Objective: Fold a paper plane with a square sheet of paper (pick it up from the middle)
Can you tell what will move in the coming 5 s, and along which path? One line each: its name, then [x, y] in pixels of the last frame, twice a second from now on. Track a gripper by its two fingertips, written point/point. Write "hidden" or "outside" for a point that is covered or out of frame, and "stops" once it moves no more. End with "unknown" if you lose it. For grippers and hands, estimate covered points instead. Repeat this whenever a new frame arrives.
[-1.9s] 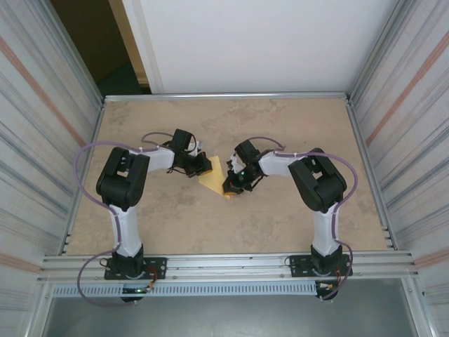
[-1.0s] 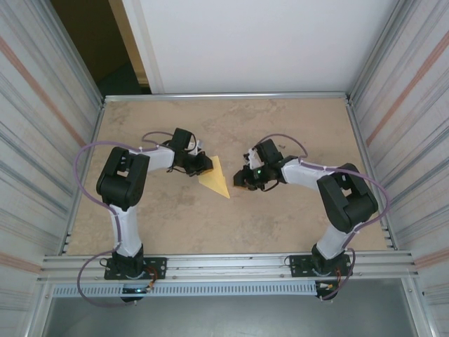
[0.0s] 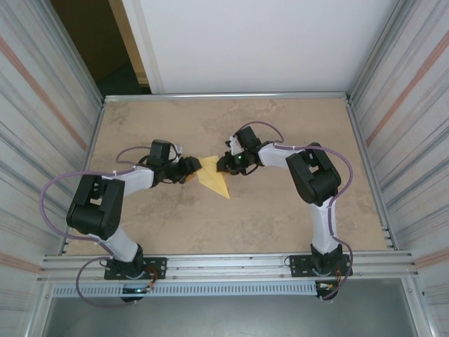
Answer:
yellow folded paper: [213, 175] [211, 148] [207, 132] [208, 127] [208, 127] [205, 129] [188, 143] [193, 154] [199, 156] [203, 156] [203, 160]
robot's left gripper: [195, 173]/[202, 167] [192, 158]/[197, 152] [208, 145]/[212, 141] [211, 138]/[213, 136] [212, 136]/[213, 136] [208, 140]/[209, 140] [199, 152]/[200, 153] [194, 162]/[194, 163] [198, 166]/[200, 168] [208, 171]/[214, 175] [204, 168]/[214, 168]
robot's right gripper: [216, 170]/[219, 171] [214, 155]/[215, 155] [212, 128]/[212, 128] [215, 123]/[215, 123] [216, 120]/[217, 122] [244, 123]/[250, 127] [264, 137]/[272, 141] [270, 141]/[279, 145] [269, 143]/[279, 148] [269, 143]/[279, 148] [266, 145]/[276, 150]

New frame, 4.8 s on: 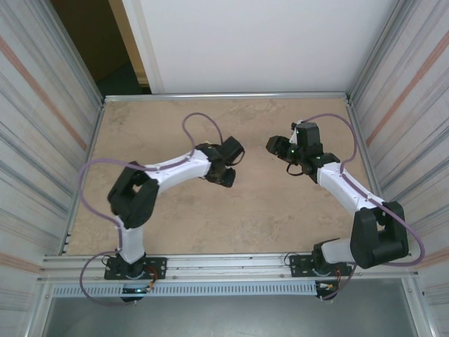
yellow folded paper: [203, 159] [204, 160] [204, 162] [217, 170] [226, 174] [227, 174] [226, 173] [226, 173] [226, 173] [230, 170] [237, 164]
robot's left gripper: [219, 178]/[228, 181] [196, 165]/[205, 163] [194, 166]/[202, 163] [206, 172]/[211, 168] [218, 179]/[221, 177] [218, 179]/[221, 177] [218, 179]/[221, 177] [219, 179]/[221, 176] [218, 179]/[222, 176] [216, 178]/[221, 174] [221, 173]/[232, 175]
robot's right gripper: [269, 144]/[278, 148] [257, 151]/[267, 156] [245, 154]/[256, 158] [236, 164]/[245, 170] [232, 177]/[240, 184] [232, 179]/[238, 185] [233, 180]/[236, 183] [230, 174]/[233, 177] [230, 178]/[233, 181] [233, 177]/[233, 177] [243, 170]/[243, 171]

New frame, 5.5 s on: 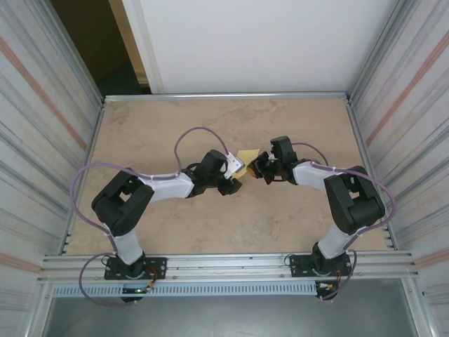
yellow folded paper: [243, 164] [246, 166] [247, 168] [248, 171] [246, 171] [244, 172] [243, 173] stops
robot's left gripper: [232, 174]/[239, 184] [237, 174]/[241, 182] [238, 177]/[240, 180] [237, 181]/[238, 182] [236, 181]/[236, 182] [237, 181]/[237, 181] [238, 180]/[238, 180] [239, 178]/[239, 178] [237, 180]/[239, 180] [233, 178]/[237, 178] [230, 183]/[234, 183]
robot's right gripper: [248, 168]/[248, 169] [247, 170]/[247, 171] [246, 169]/[247, 171] [254, 160]/[260, 173] [259, 161]/[266, 172] [252, 167]/[263, 175] [244, 166]/[256, 173] stops

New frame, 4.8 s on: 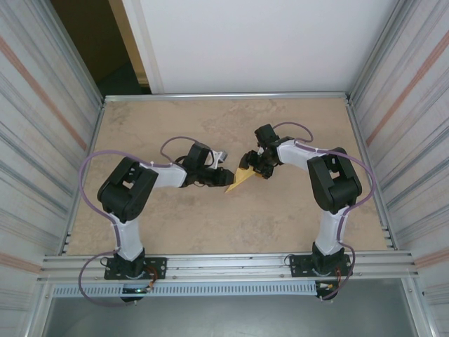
robot's left gripper: [231, 182]/[235, 181] [229, 185]/[233, 184] [230, 185]/[233, 185] [230, 185]/[233, 185] [230, 185]/[233, 185] [229, 182]/[234, 182] [237, 178]/[239, 178] [238, 184]/[239, 184] [240, 179]/[242, 179] stops

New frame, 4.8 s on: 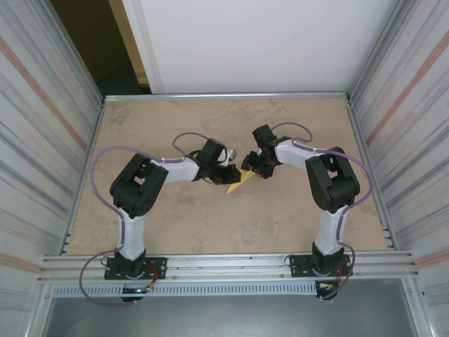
robot's left gripper: [240, 180]/[241, 180] [240, 182]/[241, 182] [239, 182]/[240, 182] [238, 181]/[239, 181] [238, 181]/[239, 181] [237, 181]/[238, 181] [235, 182]/[237, 181] [235, 184]/[236, 184] [233, 187]/[234, 186] stops

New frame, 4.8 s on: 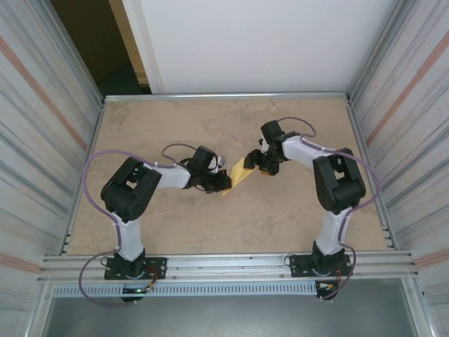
robot's right gripper: [246, 168]/[260, 172] [235, 172]/[237, 172] [234, 174]/[235, 174] stops

